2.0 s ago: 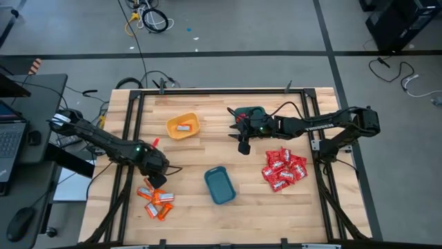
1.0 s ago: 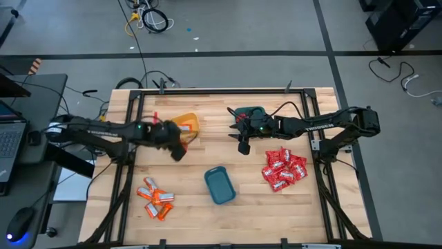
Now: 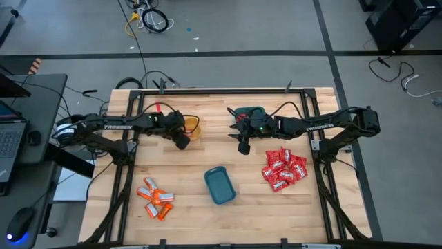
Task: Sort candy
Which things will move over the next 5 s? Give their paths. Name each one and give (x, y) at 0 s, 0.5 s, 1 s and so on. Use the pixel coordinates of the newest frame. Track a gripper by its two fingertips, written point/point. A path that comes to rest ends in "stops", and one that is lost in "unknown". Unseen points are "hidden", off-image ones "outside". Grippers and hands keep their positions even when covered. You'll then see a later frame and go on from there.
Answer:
robot's left gripper: (181, 134)/(182, 136) (184, 127)/(187, 132) (171, 153)/(171, 153) (158, 177)/(158, 178) (148, 180)/(148, 182) (149, 177)/(148, 185) (150, 177)/(150, 185) (151, 181)/(150, 184) (166, 167)/(166, 167) (185, 135)/(185, 135) (189, 127)/(189, 128)

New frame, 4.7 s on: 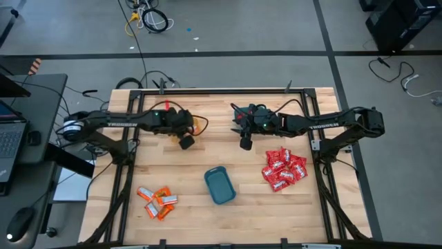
robot's left gripper: (187, 129)/(187, 129) (188, 127)/(188, 128) (189, 121)/(190, 122) (180, 141)/(180, 141) (158, 176)/(158, 176) (146, 196)/(146, 197) (147, 189)/(147, 199) (147, 190)/(146, 200) (147, 192)/(147, 195) (170, 170)/(170, 170) (187, 133)/(187, 134)
robot's right gripper: (231, 129)/(233, 122) (231, 129)/(233, 122) (231, 129)/(233, 122) (223, 130)/(224, 125) (217, 132)/(217, 132) (217, 132)/(217, 132) (217, 134)/(217, 132) (217, 134)/(217, 132) (217, 135)/(217, 132) (217, 132)/(218, 131) (218, 130)/(219, 128)

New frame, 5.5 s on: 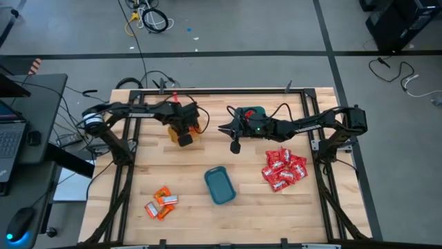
orange wrapped candy: (162, 194) (162, 194) (162, 194) (162, 194) (162, 194) (162, 194) (161, 195) (160, 192) (171, 163) (186, 129) (191, 132)
robot's left gripper: (185, 130)/(185, 131) (192, 123)/(193, 127) (185, 132)/(185, 133) (175, 163)/(175, 163) (164, 184)/(164, 184) (160, 189)/(162, 192) (160, 187)/(165, 192) (162, 189)/(163, 191) (175, 158)/(175, 158) (183, 128)/(183, 128) (189, 130)/(189, 130)

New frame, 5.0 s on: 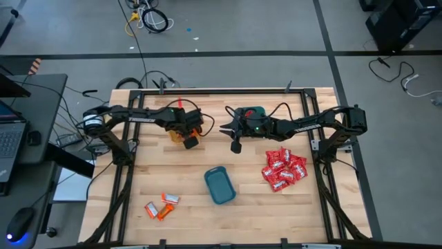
orange wrapped candy: (170, 199) (170, 199) (170, 199) (170, 199) hidden hidden hidden hidden hidden (184, 137) (183, 136)
robot's left gripper: (189, 130)/(189, 130) (193, 125)/(194, 129) (184, 151)/(184, 151) (169, 184)/(169, 184) (167, 197)/(168, 201) (169, 192)/(170, 200) (169, 191)/(170, 198) (173, 173)/(173, 173) (183, 133)/(183, 133) (176, 134)/(176, 134) (179, 131)/(180, 135)

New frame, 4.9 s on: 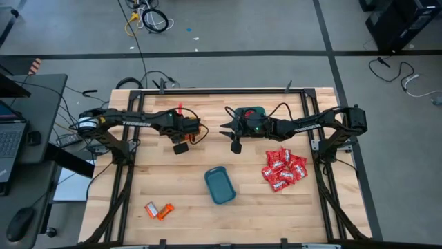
robot's left gripper: (178, 131)/(179, 135) (177, 140)/(178, 143) (175, 172)/(175, 172) (169, 197)/(169, 197) (167, 209)/(168, 209) (164, 210)/(169, 215) (167, 212)/(170, 217) (181, 183)/(181, 183) (191, 134)/(191, 134) (192, 120)/(193, 121) (187, 125)/(188, 127)
robot's right gripper: (220, 132)/(221, 127) (220, 132)/(221, 127) (219, 131)/(219, 128) (216, 140)/(217, 139) (216, 149)/(216, 144) (217, 154)/(217, 147) (217, 155)/(217, 148) (218, 152)/(218, 146) stops

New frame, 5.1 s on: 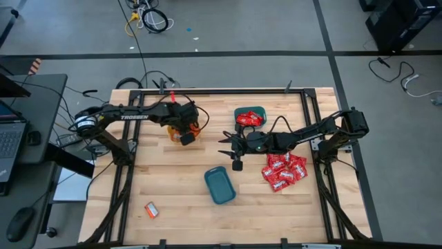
robot's left gripper: (187, 126)/(188, 129) (185, 128)/(187, 131) (176, 162)/(176, 162) (166, 195)/(166, 196) (153, 207)/(157, 212) (149, 208)/(155, 216) (150, 207)/(156, 215) (161, 203)/(163, 207) (176, 174)/(176, 174) (198, 140)/(198, 140) (198, 131)/(198, 131)
robot's right gripper: (219, 151)/(219, 143) (218, 152)/(219, 141) (217, 150)/(218, 143) (217, 150)/(218, 144) (217, 152)/(218, 142) (218, 152)/(219, 143) (218, 153)/(219, 143) (218, 153)/(219, 143) (222, 148)/(223, 139) (233, 137)/(234, 130) (239, 136)/(241, 130)

